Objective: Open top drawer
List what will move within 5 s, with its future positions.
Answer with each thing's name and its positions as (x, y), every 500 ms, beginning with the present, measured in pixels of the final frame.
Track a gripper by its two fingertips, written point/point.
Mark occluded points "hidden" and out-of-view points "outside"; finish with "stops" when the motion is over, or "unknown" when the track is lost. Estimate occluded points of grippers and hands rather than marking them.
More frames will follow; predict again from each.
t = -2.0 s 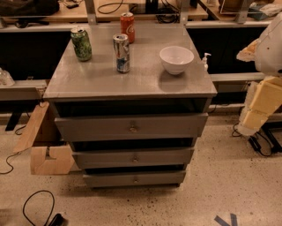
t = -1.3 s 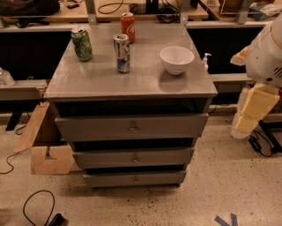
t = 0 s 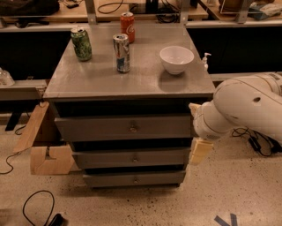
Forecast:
robot gripper with yellow fingers: (190, 105)/(192, 164) (187, 108)/(191, 166) (177, 115)/(185, 171) (171, 117)/(183, 167) (169, 111)/(181, 158) (167, 108)/(178, 150) (166, 112)/(175, 149) (170, 121)/(173, 137) (171, 125)/(173, 133) stops

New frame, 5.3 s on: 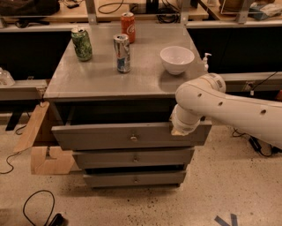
gray wooden drawer: (132, 127) (132, 127) (132, 127) (132, 127) (132, 127) (132, 127) (132, 128) (132, 130) (132, 132) (131, 135) (131, 139)
robot gripper with yellow fingers: (171, 125)/(173, 133) (171, 125)/(173, 133) (170, 122)/(174, 137) (171, 117)/(176, 145) (172, 109)/(182, 158) (173, 115)/(180, 156) (174, 123)/(178, 152) (175, 129)/(178, 144) (176, 132)/(179, 143) (178, 137)/(182, 149) (182, 145)/(186, 158)

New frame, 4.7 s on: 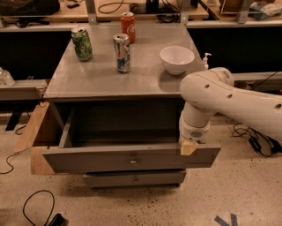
robot gripper with yellow fingers: (180, 141)/(184, 154) (183, 148)/(187, 160) (184, 150)/(188, 162) (184, 150)/(188, 163) (184, 151)/(188, 163) (184, 136)/(192, 174) (185, 118)/(196, 177) (181, 109)/(193, 153) (185, 120)/(189, 132) (186, 123)/(188, 130) (184, 127)/(186, 132)

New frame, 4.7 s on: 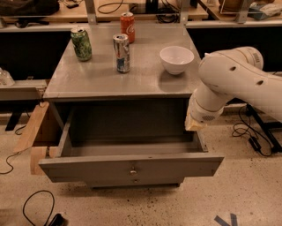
gray wooden drawer: (131, 142) (131, 142) (131, 142) (131, 142) (131, 146) (131, 148) (131, 151) (131, 152) (131, 152) (131, 166) (131, 167)
robot gripper with yellow fingers: (186, 124)/(188, 130) (183, 128)/(185, 134) (180, 133)/(182, 138) (176, 142)/(178, 147) (178, 154)/(179, 159) (183, 158)/(185, 164) (186, 162)/(188, 168) (187, 166)/(189, 171) (187, 166)/(189, 171) (188, 140)/(197, 194) (188, 146)/(194, 187)

